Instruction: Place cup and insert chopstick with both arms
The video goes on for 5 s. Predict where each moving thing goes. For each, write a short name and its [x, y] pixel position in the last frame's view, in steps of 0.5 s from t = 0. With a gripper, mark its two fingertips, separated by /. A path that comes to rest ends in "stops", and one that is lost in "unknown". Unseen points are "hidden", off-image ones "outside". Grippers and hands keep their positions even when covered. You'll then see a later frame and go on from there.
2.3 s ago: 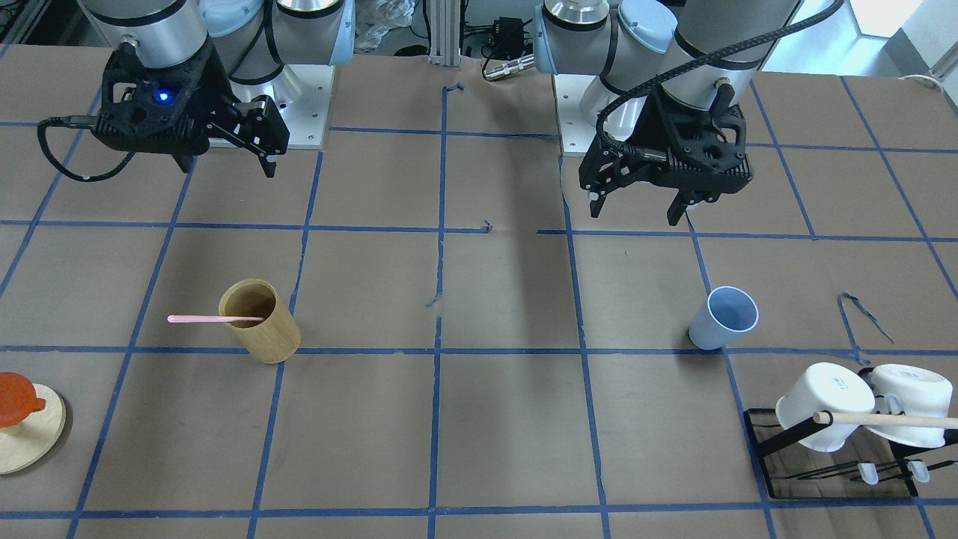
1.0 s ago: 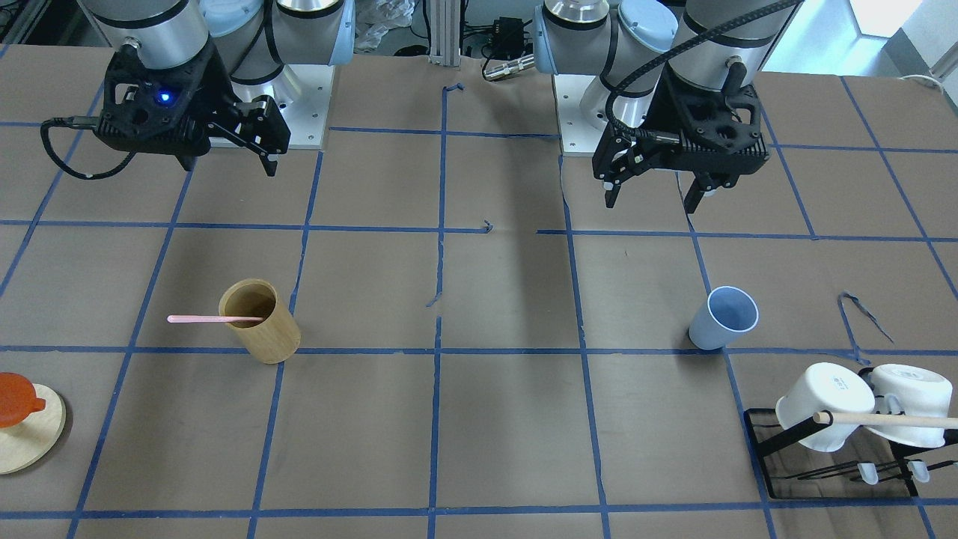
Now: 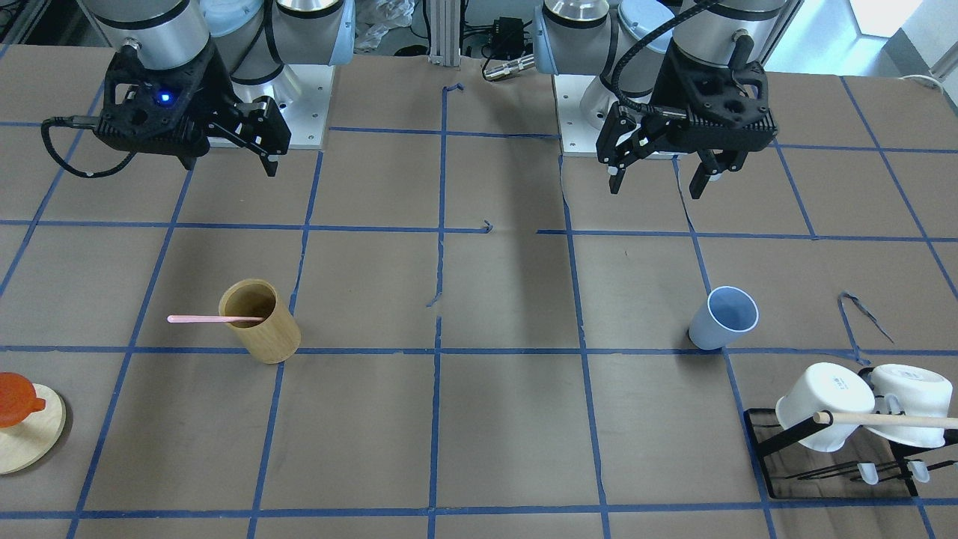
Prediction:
robot's left gripper: [689, 194]/[615, 190] [687, 166]/[615, 162] [685, 150]/[613, 146] [685, 149]/[613, 145] [693, 154]/[620, 151] [696, 158]/[623, 156] [690, 159]/[618, 157] [691, 210]/[625, 210] [721, 296]/[662, 295] [738, 319]/[684, 321] [717, 325]/[697, 326]
robot's right gripper: [269, 174]/[195, 167] [270, 174]/[196, 168] [269, 175]/[195, 168] [271, 177]/[197, 170] [270, 178]/[196, 172] [270, 177]/[196, 171] [271, 178]/[198, 172] [258, 197]/[184, 189] [209, 237]/[138, 223] [212, 305]/[146, 290] [215, 332]/[160, 319]

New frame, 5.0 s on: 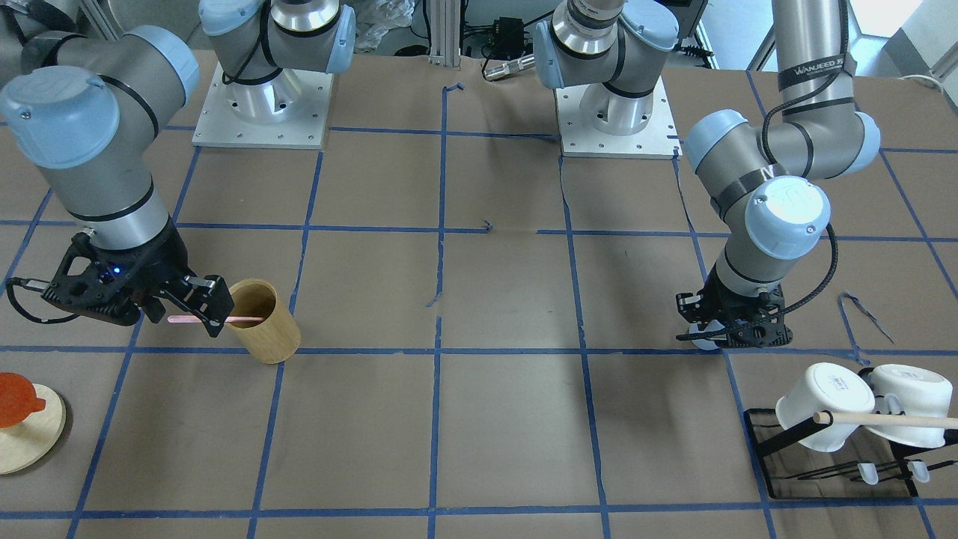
light blue cup: [723, 317] [686, 317] [647, 317] [528, 312] [452, 310] [427, 310] stops
pink chopstick: [220, 319] [221, 320] [222, 320] [222, 320] [222, 320] [218, 320] [210, 321] [215, 311] [232, 287] [263, 271] [340, 277]
robot's left gripper: [721, 324]/[695, 325] [694, 325]/[691, 325] [606, 321]/[604, 322] [481, 314]/[479, 315] [424, 320]/[421, 321] [427, 316]/[411, 328] [471, 296]/[413, 320] [536, 195]/[466, 203] [556, 140]/[482, 141] [651, 143]/[571, 143] [711, 151]/[629, 144]
robot's right gripper: [216, 331]/[158, 317] [207, 334]/[174, 326] [206, 332]/[178, 325] [205, 328]/[182, 322] [201, 324]/[187, 321] [192, 324]/[186, 323] [182, 327]/[176, 325] [162, 312]/[155, 311] [141, 269]/[133, 268] [244, 264]/[237, 263] [365, 271]/[358, 270]

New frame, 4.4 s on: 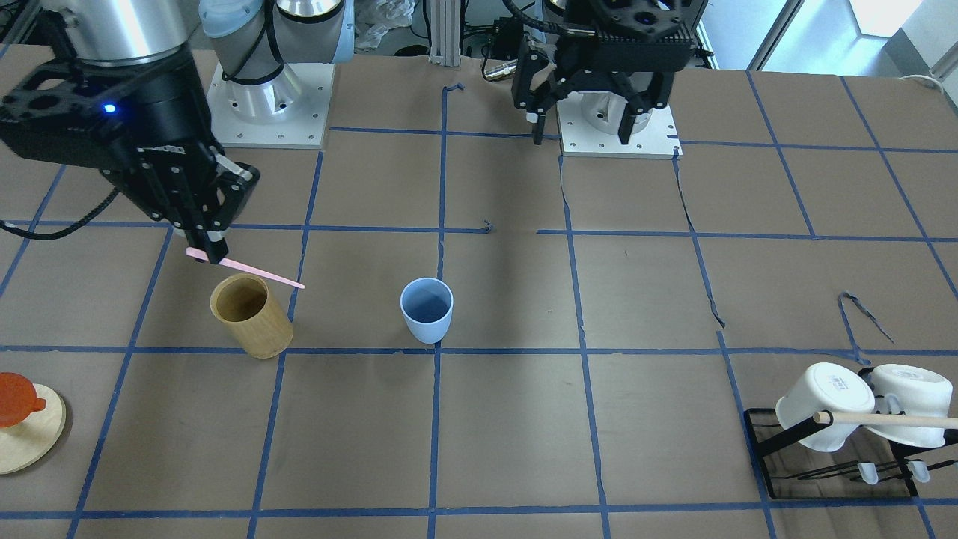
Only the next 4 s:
pink chopstick: [245, 269] [323, 276] [398, 282] [405, 296] [412, 311] [416, 319] stops
robot's left gripper: [620, 140]/[541, 141] [708, 152]/[626, 146] [725, 143]/[642, 139] [726, 134]/[644, 130] [722, 127]/[640, 123] stops
robot's right gripper: [213, 261]/[205, 260] [349, 271]/[341, 270] [390, 273]/[384, 272] [401, 277]/[394, 276] [408, 283]/[360, 273] [321, 248]/[252, 223] [267, 216]/[198, 188] [237, 180]/[161, 162] [241, 162]/[165, 151]

